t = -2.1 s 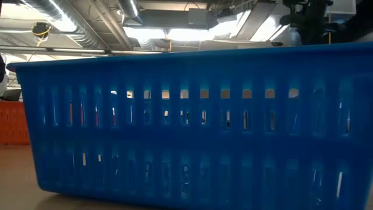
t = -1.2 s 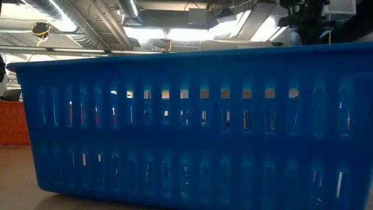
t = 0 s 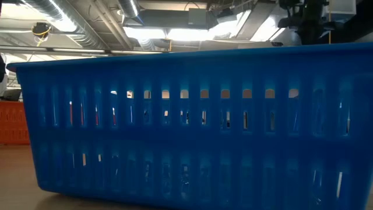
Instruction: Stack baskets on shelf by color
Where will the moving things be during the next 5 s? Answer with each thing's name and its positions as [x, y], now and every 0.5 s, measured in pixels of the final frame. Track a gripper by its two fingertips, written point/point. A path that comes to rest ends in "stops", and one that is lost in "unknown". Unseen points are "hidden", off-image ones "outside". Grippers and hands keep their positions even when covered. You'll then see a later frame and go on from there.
robot's right gripper: [306, 53]/[306, 53] [314, 57]/[314, 57] [302, 42]/[302, 42] [331, 64]/[331, 64] [315, 70]/[315, 70] [312, 72]/[312, 72] [310, 72]/[310, 72] [291, 23]/[291, 23] outside outside outside

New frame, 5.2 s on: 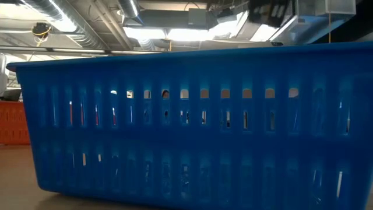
blue plastic basket: [197, 127] [197, 127] [199, 123] [203, 91] [205, 41] [214, 11] [230, 9] [250, 20] [257, 42] [255, 54] [258, 59]
robot's right gripper: outside/[254, 4] [237, 51]/[234, 67] [235, 88]/[233, 101] [230, 107]/[230, 109] [218, 32]/[218, 32] outside outside [266, 15]/[266, 15] [273, 42]/[273, 42] [270, 52]/[270, 52] [268, 55]/[270, 56]

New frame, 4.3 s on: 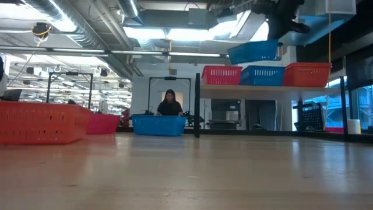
blue plastic basket: [254, 52] [257, 57] [259, 62] [262, 73] stops
robot's left gripper: outside outside outside outside outside outside [106, 20]/[109, 18] [104, 60]/[107, 60] [101, 69]/[103, 69] [115, 79]/[119, 79] [107, 102]/[111, 103]
robot's right gripper: [268, 47]/[268, 47] [270, 56]/[270, 56] [267, 55]/[272, 57] [269, 52]/[274, 54] [258, 18]/[261, 22] outside outside outside outside stops

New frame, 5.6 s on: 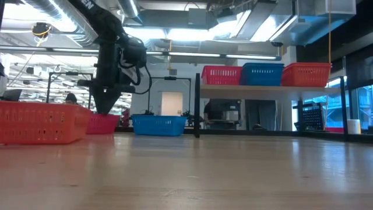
pink plastic basket: [100, 124] [100, 124] [100, 118] [141, 64] [178, 23] [197, 39] [217, 54] [213, 57] [213, 61] [216, 74] [216, 74]
robot's left gripper: [102, 113]/[106, 114] [106, 117]/[110, 117] [107, 112]/[107, 112] [138, 41]/[138, 41] [188, 10]/[188, 10] [218, 33]/[218, 33] [218, 51]/[218, 51] [214, 54]/[214, 54] [211, 55]/[211, 55] [215, 39]/[216, 39] [215, 46]/[215, 46]

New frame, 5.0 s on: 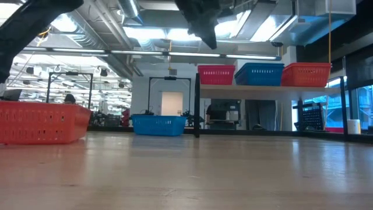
robot's left gripper: [215, 46]/[215, 46] [212, 64]/[213, 64] [211, 68]/[212, 68] [212, 67]/[213, 67] [204, 15]/[204, 14] outside outside outside [75, 34]/[80, 34] [76, 81]/[82, 81] [79, 99]/[85, 99]

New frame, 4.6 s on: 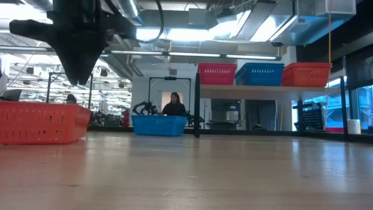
orange plastic basket: [42, 122] [42, 122] [42, 122] [45, 122] [51, 122] [74, 97] [100, 67] [129, 26] [146, 1] hidden hidden
robot's left gripper: [74, 84]/[80, 84] [80, 99]/[86, 99] [83, 102]/[89, 103] [83, 115]/[89, 116] [76, 128]/[80, 129] [75, 118]/[75, 118] [78, 58]/[78, 58] outside outside outside outside

